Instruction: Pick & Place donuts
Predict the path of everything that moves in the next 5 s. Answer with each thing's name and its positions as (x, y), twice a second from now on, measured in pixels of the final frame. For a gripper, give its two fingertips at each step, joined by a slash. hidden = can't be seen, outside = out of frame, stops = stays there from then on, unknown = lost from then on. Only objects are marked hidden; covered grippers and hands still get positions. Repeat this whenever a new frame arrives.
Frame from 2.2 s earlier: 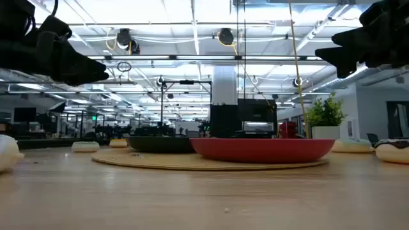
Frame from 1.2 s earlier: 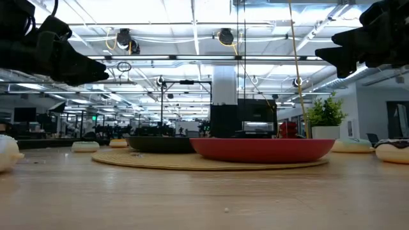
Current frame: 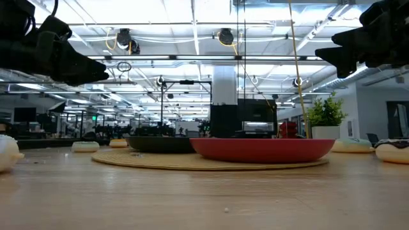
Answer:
robot's right gripper: (330, 46)/(317, 57) (330, 46)/(317, 57) (330, 46)/(317, 57) (326, 39)/(315, 53) (326, 32)/(315, 43) (332, 55)/(322, 64) outside outside outside outside outside

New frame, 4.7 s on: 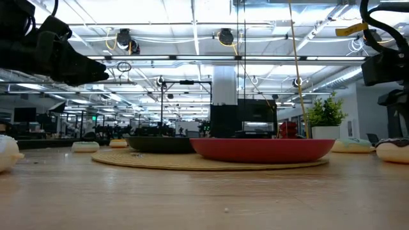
chocolate-iced donut: (399, 151) (391, 148) (370, 145) (348, 142) (291, 110) (234, 81) (183, 57) (162, 113) (168, 126) (167, 130) (166, 134)
robot's right gripper: outside outside/(406, 150) (394, 150)/(385, 150) (352, 145)/(348, 142) (283, 113)/(283, 110) (231, 58)/(232, 59) (180, 58)/(181, 59) (162, 117)/(162, 115) (168, 130)/(168, 129) (172, 136)/(172, 133) (166, 133)/(167, 128)

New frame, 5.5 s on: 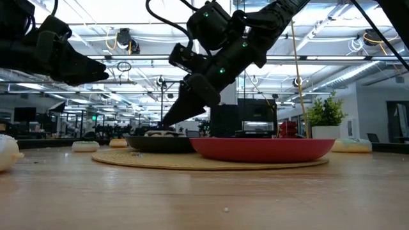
robot's left gripper: (111, 76)/(108, 69) (111, 76)/(108, 69) (111, 76)/(108, 69) (111, 76)/(108, 69) (111, 76)/(108, 69) (111, 76)/(108, 69) (111, 76)/(108, 69) (111, 76)/(108, 69) (111, 76)/(108, 69) (111, 76)/(108, 69) (112, 69)/(110, 58)
robot's right gripper: (166, 125)/(167, 121) (177, 137)/(178, 135) (171, 124)/(173, 123) (200, 113)/(199, 114) (276, 118)/(270, 120) (301, 105)/(295, 109) (314, 89)/(306, 95) (320, 72)/(313, 79) (320, 63)/(313, 69) (320, 74)/(313, 80) (317, 45)/(310, 56)

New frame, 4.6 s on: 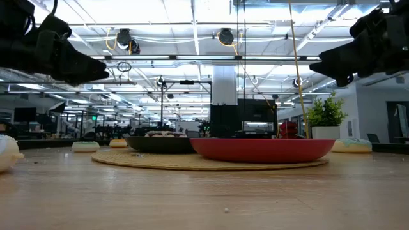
white-iced donut: (1, 153) (1, 153) (1, 153) (1, 153) (1, 153) (1, 153) (1, 153) (1, 154) (2, 154) (15, 145) (70, 102)
robot's left gripper: (111, 74)/(108, 66) (111, 72)/(111, 61) (114, 70)/(107, 52) (84, 100)/(79, 86) outside outside outside outside outside (0, 148)/outside (73, 95)/(72, 92)
robot's right gripper: (319, 68)/(312, 76) (317, 45)/(310, 55) stops

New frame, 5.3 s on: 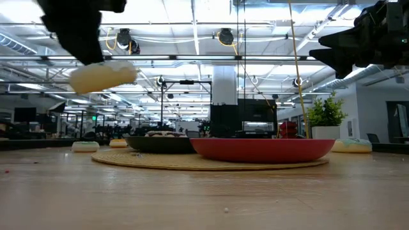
white-iced donut: (103, 77) (142, 84) (157, 86) (161, 89) (168, 85) (166, 79) (154, 47) (144, 20) (137, 20) (115, 12) (108, 19)
robot's left gripper: (109, 77)/(110, 75) (142, 78)/(144, 80) (158, 80)/(161, 82) (158, 83)/(161, 85) (165, 88)/(169, 86) (164, 88)/(169, 84) (150, 68)/(153, 60) (143, 17)/(145, 11) (146, 31)/(146, 23) (120, 25)/(116, 17) (112, 45)/(111, 40)

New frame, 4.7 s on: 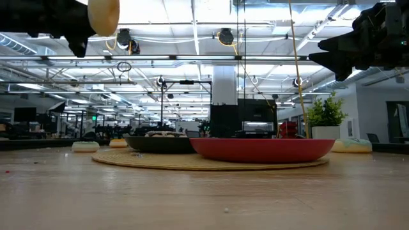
white-iced donut: (104, 11) (111, 24) (119, 38) (128, 54) (139, 79) (151, 105) (146, 128) (142, 134) stops
robot's left gripper: (112, 25)/(109, 18) (113, 47)/(113, 41) (113, 43)/(114, 36) (125, 64)/(128, 59) (137, 102)/(142, 100) (156, 105)/(160, 104) (142, 126)/(146, 127) (142, 132)/(146, 133) (140, 132)/(149, 134) (153, 113)/(163, 114) (175, 66)/(180, 60)

